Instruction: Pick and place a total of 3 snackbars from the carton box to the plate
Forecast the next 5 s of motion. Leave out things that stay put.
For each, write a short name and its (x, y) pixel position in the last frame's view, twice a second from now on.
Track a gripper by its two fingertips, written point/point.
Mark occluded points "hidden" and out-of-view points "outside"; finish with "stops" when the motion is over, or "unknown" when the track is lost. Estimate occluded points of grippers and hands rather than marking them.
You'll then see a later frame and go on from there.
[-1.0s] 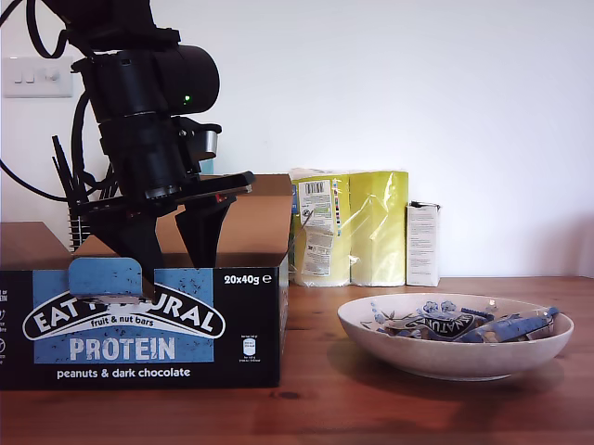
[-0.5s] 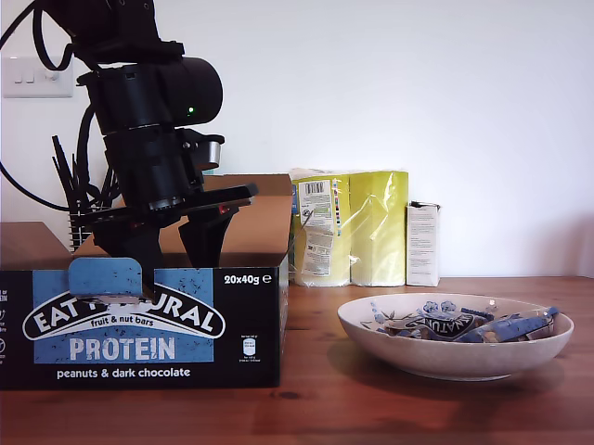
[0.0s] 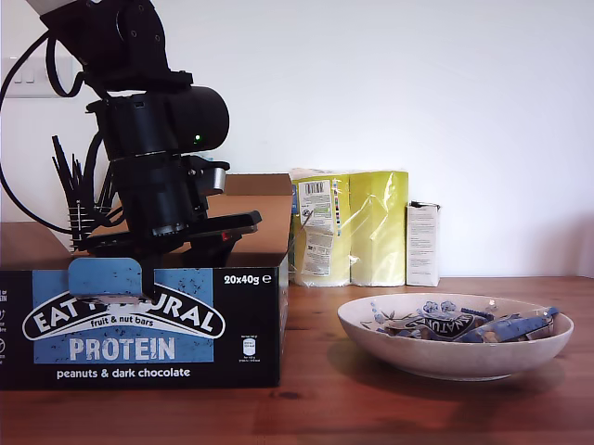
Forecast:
blue wrapped snack bar: hidden hidden hidden (179, 212) (200, 149) (325, 70) (399, 108) (466, 176) (468, 222) (476, 249) (472, 289)
black robot gripper: (175, 320)/(216, 316) (175, 320)/(212, 317) (174, 320)/(209, 318) (166, 207)/(204, 213) (184, 143)/(224, 146) (306, 74)/(344, 59) (383, 120)/(409, 99) (452, 195)/(464, 173) (453, 242)/(467, 215) (461, 271)/(476, 241) (456, 289)/(473, 258)

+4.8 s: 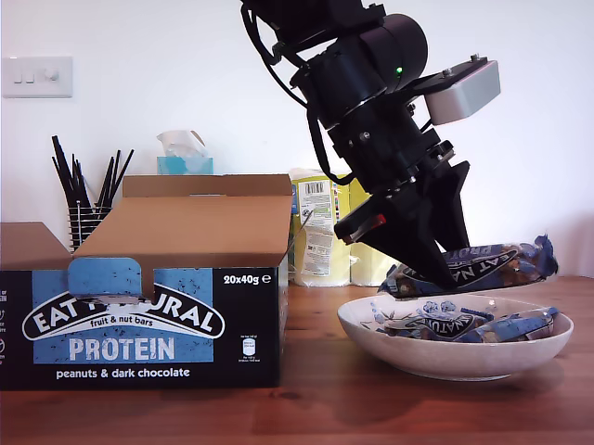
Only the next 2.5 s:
blue wrapped snack bar: (470, 269) (475, 318) stops
black robot gripper: (455, 290)/(470, 260) (457, 288)/(479, 255) (411, 193)/(427, 171) (365, 97)/(374, 87) (288, 61)/(297, 55) (191, 64)/(201, 57)

